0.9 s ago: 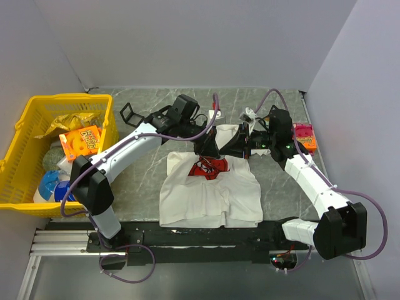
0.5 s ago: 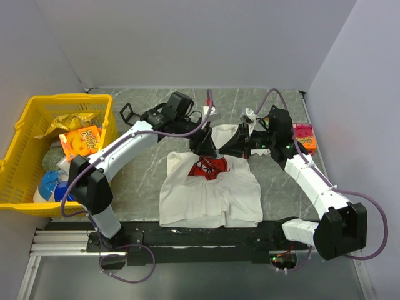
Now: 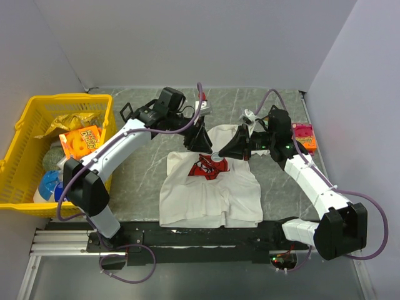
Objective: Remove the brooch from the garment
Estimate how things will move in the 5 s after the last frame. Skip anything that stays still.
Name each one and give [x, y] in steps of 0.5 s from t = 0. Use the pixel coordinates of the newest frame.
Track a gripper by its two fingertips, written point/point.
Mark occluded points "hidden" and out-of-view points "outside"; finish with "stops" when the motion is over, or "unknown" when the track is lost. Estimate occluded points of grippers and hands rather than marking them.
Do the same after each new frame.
small round silvery brooch: [217, 157] [217, 157] [217, 157] [217, 157] [214, 149] hidden hidden hidden hidden hidden hidden
robot's left gripper: [212, 146]/[212, 152] [215, 151]/[215, 155] [216, 153]/[216, 156] [217, 156]/[217, 157] [215, 151]/[215, 151] [171, 118]/[171, 118] [140, 122]/[140, 122] [132, 115]/[132, 115] [130, 115]/[130, 115] [132, 116]/[132, 116] [133, 118]/[133, 118]
robot's right gripper: [218, 153]/[218, 153] [218, 153]/[218, 153] [218, 153]/[218, 153] [218, 154]/[218, 153] [219, 158]/[219, 143] [224, 151]/[229, 132] stops

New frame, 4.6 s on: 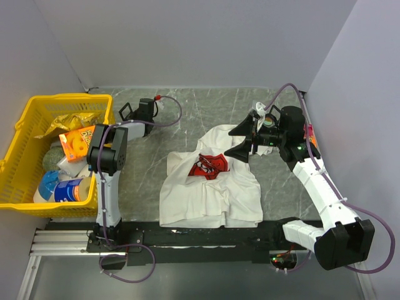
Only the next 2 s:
robot's left gripper: [132, 116]/[132, 116] [132, 117]/[134, 119] [131, 115]/[137, 121] [130, 115]/[140, 122] [134, 99]/[151, 110]

